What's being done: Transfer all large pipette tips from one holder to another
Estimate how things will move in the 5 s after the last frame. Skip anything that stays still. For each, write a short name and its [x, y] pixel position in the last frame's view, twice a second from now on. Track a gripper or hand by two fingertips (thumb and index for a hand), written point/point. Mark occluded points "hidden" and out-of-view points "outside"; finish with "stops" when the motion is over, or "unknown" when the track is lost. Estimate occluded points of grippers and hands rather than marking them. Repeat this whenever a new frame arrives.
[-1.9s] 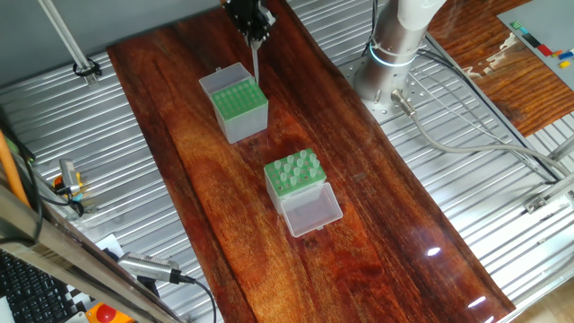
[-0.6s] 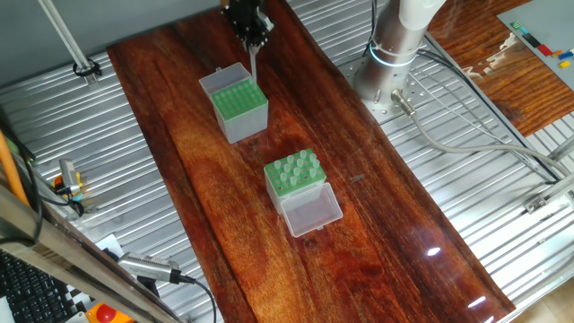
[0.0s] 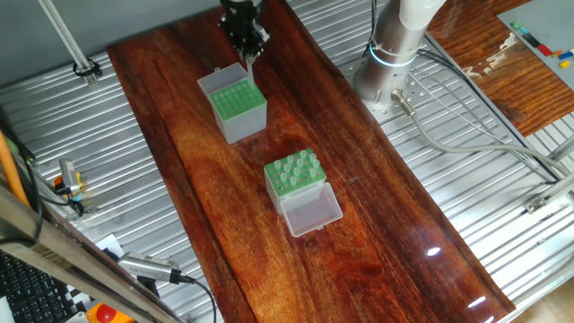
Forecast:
large clear pipette tip: [250, 73] [250, 85] hidden hidden hidden hidden hidden hidden hidden hidden hidden
gripper: [249, 63]/[246, 61] [252, 67]/[241, 62] [257, 94]/[245, 86] [258, 104]/[252, 100] [267, 137]/[261, 132] [267, 140]/[266, 139] [275, 174]/[270, 169] [281, 185]/[276, 179] [284, 181]/[279, 175] [284, 180]/[281, 175] [283, 175]/[280, 172]

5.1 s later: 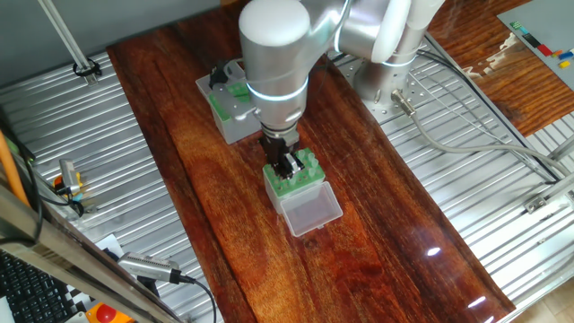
large clear pipette tip: [283, 184] [283, 166] [283, 151] [282, 140] [281, 139] [271, 114] [261, 90] [255, 76] [254, 69] stops
gripper: [283, 175]/[280, 172] [285, 156]/[283, 153] [283, 139]/[280, 136] [282, 126]/[278, 123] [281, 125]/[278, 122] [267, 87]/[264, 85] [261, 78]/[257, 76] [250, 58]/[248, 56] [252, 58]/[249, 56] [252, 52]/[249, 50] [254, 53]/[252, 51]

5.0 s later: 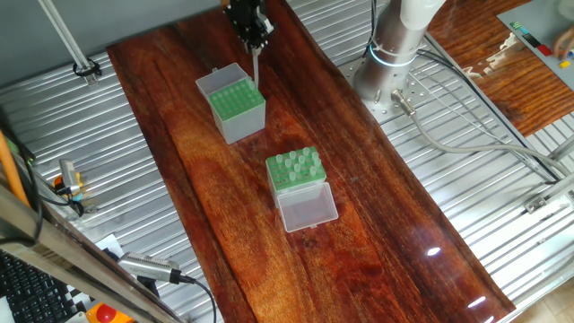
large clear pipette tip: [256, 67] [254, 67] [253, 68] [252, 71] [252, 78] [254, 87] [256, 93] [256, 93] [256, 93] hidden hidden
gripper: [254, 53]/[252, 51] [252, 54]/[249, 53] [252, 55]/[249, 53] [251, 58]/[249, 57] [250, 64]/[248, 62] [251, 70]/[248, 68] [257, 74]/[242, 66] [271, 102]/[247, 84] [271, 107]/[253, 93] [272, 134]/[267, 131] [272, 135]/[272, 135]

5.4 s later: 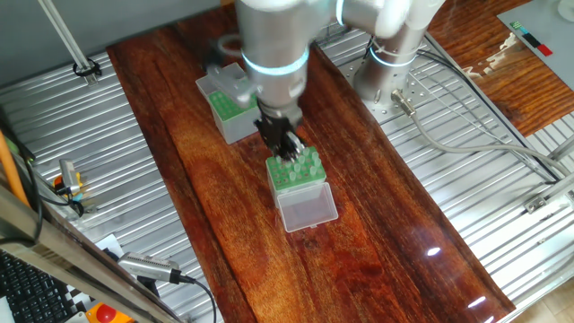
large clear pipette tip: [292, 182] [292, 182] [292, 182] [292, 182] [292, 182] [293, 184] [293, 181] [296, 166] [299, 148] [295, 143] [281, 116]
human hand: outside [551, 48]/[532, 52] [554, 49]/[535, 49] [554, 52]/[534, 51] [556, 55]/[535, 52] [556, 57]/[535, 54] [542, 45]/[531, 46] [542, 42]/[523, 46] stops
gripper: [282, 158]/[279, 156] [288, 164]/[282, 159] [291, 175]/[285, 170] [294, 177]/[288, 172] [298, 179]/[292, 174] [298, 179]/[294, 175] [297, 171]/[294, 169] [299, 152]/[295, 150] [303, 137]/[299, 135] [300, 132]/[296, 130] [283, 101]/[279, 99]

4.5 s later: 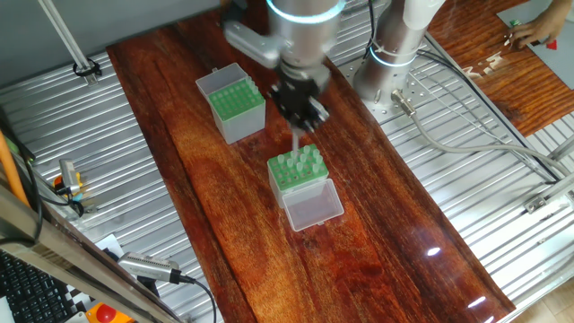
large clear pipette tip: [295, 143] [281, 116] [278, 115] [272, 101] [266, 88] [260, 79] [255, 75] [255, 75] [256, 76] [254, 81] [252, 88]
human hand: [544, 43]/[518, 48] [544, 44]/[519, 47] [542, 44]/[518, 47] [535, 38]/[514, 41] [528, 33]/[509, 35] [525, 30]/[507, 33] stops
gripper: [300, 132]/[296, 130] [283, 101]/[279, 99] [277, 95]/[273, 94] [264, 73]/[261, 71] [265, 68]/[261, 67] [260, 63]/[256, 61] [255, 62]/[251, 61] [256, 62]/[252, 61] [257, 61]/[254, 60] [255, 66]/[251, 65] [253, 77]/[250, 76]

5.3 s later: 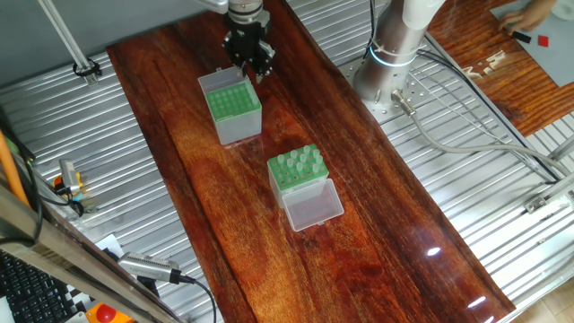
human hand: [524, 30]/[508, 32] [519, 27]/[505, 29] [513, 23]/[501, 26] stops
gripper: [255, 79]/[248, 76] [264, 84]/[243, 75] [260, 85]/[246, 77] [261, 90]/[256, 87] [269, 119]/[269, 119] [273, 128]/[273, 128] [280, 145]/[272, 135] [281, 159]/[272, 147] [279, 160]/[275, 154] stops

